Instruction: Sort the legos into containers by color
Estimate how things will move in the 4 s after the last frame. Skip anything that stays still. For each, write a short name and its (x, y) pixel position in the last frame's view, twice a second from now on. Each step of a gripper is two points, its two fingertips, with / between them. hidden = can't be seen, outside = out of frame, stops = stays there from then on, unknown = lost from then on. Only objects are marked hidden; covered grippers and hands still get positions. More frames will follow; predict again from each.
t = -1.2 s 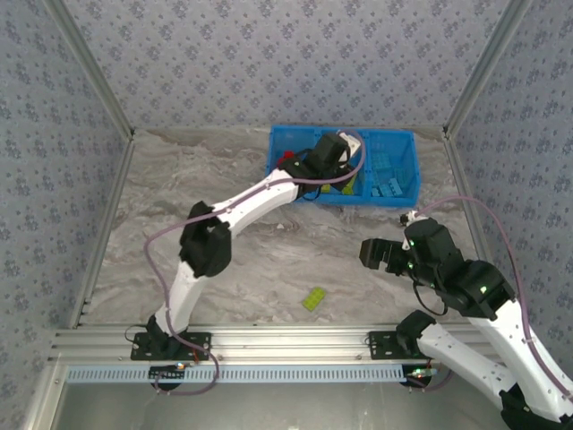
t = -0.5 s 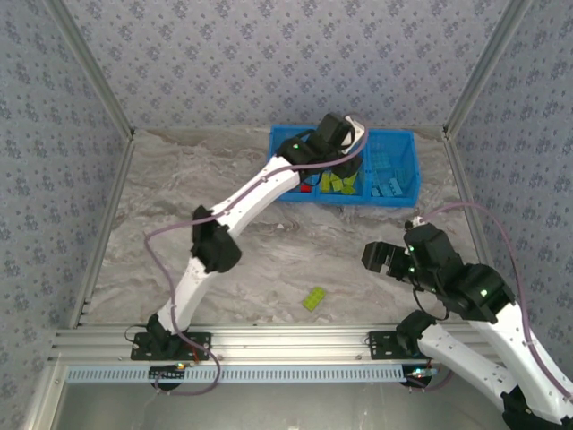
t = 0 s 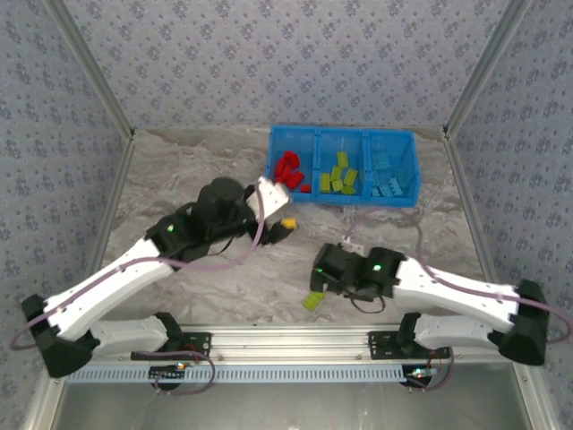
lime green lego brick: (313, 298) (313, 298) (316, 300) hidden hidden hidden (331, 159) stops
robot's left gripper: (277, 195)/(293, 219) (242, 267)/(245, 307) (244, 272)/(245, 312) (264, 249)/(274, 287) (273, 228)/(290, 262) (245, 220)/(273, 244) (184, 215)/(219, 220) (164, 223)/(198, 223) (163, 213)/(194, 211)
robot's right gripper: (320, 281)/(353, 287) (297, 290)/(325, 299) (314, 296)/(323, 300) (337, 235)/(345, 238) (338, 171)/(345, 173) (329, 149)/(345, 153) (373, 179)/(400, 184) (393, 220)/(421, 225) (385, 208)/(416, 211)

